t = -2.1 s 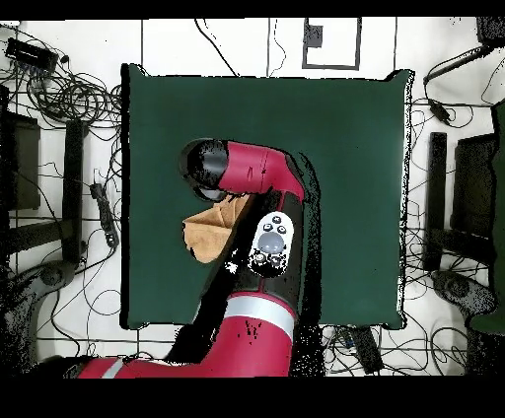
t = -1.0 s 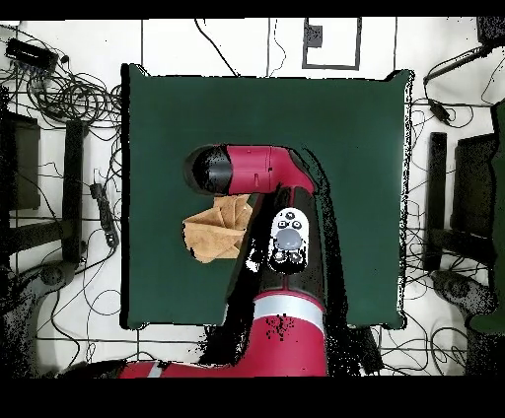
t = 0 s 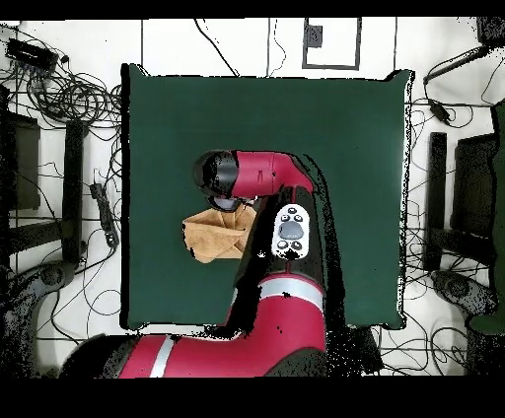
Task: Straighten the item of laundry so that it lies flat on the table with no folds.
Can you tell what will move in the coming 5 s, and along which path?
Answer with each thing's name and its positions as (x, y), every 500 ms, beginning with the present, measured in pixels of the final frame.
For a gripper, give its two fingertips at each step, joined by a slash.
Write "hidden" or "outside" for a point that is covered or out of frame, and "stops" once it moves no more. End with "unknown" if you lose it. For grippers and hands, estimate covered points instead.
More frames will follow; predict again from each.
tan towel: (223, 230) (223, 230) (223, 230) (223, 229) (219, 228) (214, 226) (210, 221) (204, 226) (196, 235) stops
gripper: (239, 194)/(253, 199) (248, 186)/(261, 192) (248, 186)/(259, 191) (249, 187)/(249, 187) (238, 194)/(238, 194) (207, 197)/(207, 197) (189, 189)/(189, 189) (182, 189)/(182, 189) (159, 228)/(159, 228) (154, 235)/(154, 235) (155, 234)/(155, 234)

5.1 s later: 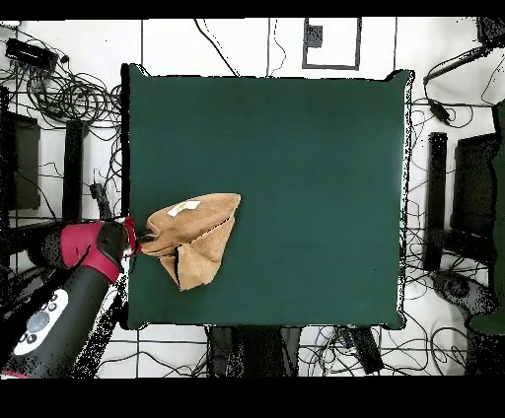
tan towel: (193, 237) (180, 237) (170, 236) stops
gripper: (152, 233)/(152, 233) (132, 227)/(132, 227) (113, 204)/(118, 219) (140, 177)/(144, 193) (173, 169)/(179, 187) (147, 176)/(153, 194) (145, 204)/(151, 221) (160, 218)/(166, 234) (163, 218)/(169, 234) (166, 214)/(172, 229) (162, 220)/(169, 235)

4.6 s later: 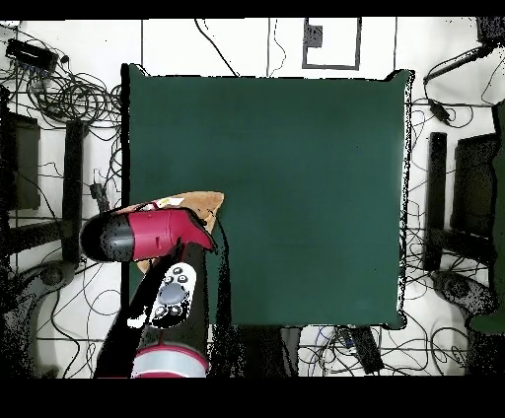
gripper: (165, 215)/(171, 230) (162, 220)/(169, 234) (174, 220)/(181, 235) (189, 225)/(196, 239) (187, 235)/(194, 249) (181, 235)/(189, 249) (175, 229)/(182, 244) (174, 234)/(181, 249) (167, 238)/(175, 252) (160, 241)/(168, 254) (163, 242)/(170, 255)

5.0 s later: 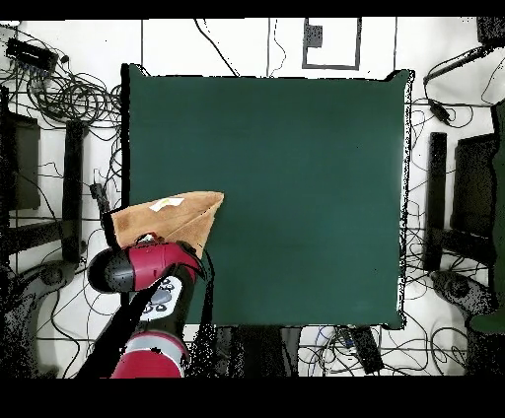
tan towel: (168, 236) (169, 236) (185, 232) (213, 225) (225, 225) (230, 227) (233, 228) stops
gripper: (164, 241)/(170, 255) (170, 250)/(170, 250) (198, 242)/(198, 242) (246, 231)/(246, 231) (262, 235)/(262, 235) (265, 232)/(270, 241) (288, 213)/(298, 224) (314, 191)/(326, 199) (298, 176)/(312, 183) (244, 175)/(260, 182) (245, 196)/(260, 204)

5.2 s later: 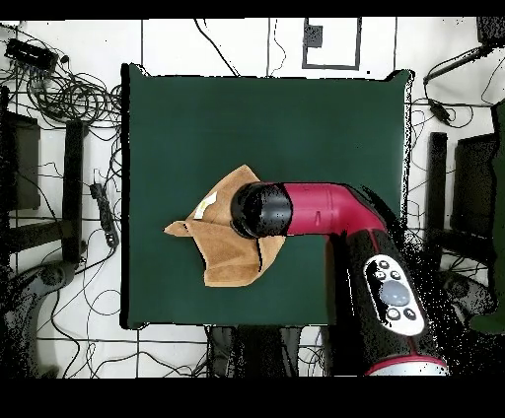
gripper: (256, 200)/(270, 209) (268, 207)/(281, 216) (246, 213)/(258, 222) (245, 223)/(257, 232) (248, 222)/(260, 232) (245, 231)/(256, 241) (248, 235)/(259, 245) (275, 242)/(285, 253) (309, 248)/(318, 261) (333, 244)/(342, 257) (298, 228)/(309, 239)

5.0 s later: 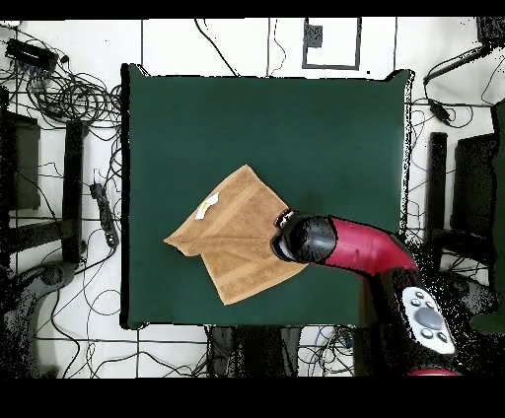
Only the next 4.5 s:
tan towel: (241, 237) (241, 237) (240, 237) (233, 237) (233, 237) (233, 235) (233, 235) (234, 234) (236, 232) (252, 216)
gripper: (286, 223)/(298, 234) (279, 220)/(290, 231) (270, 224)/(281, 234) (251, 223)/(262, 233) (253, 221)/(263, 231) (257, 221)/(257, 221) (257, 221)/(258, 221) (258, 221)/(258, 221) (262, 218)/(262, 218) (280, 199)/(280, 199)

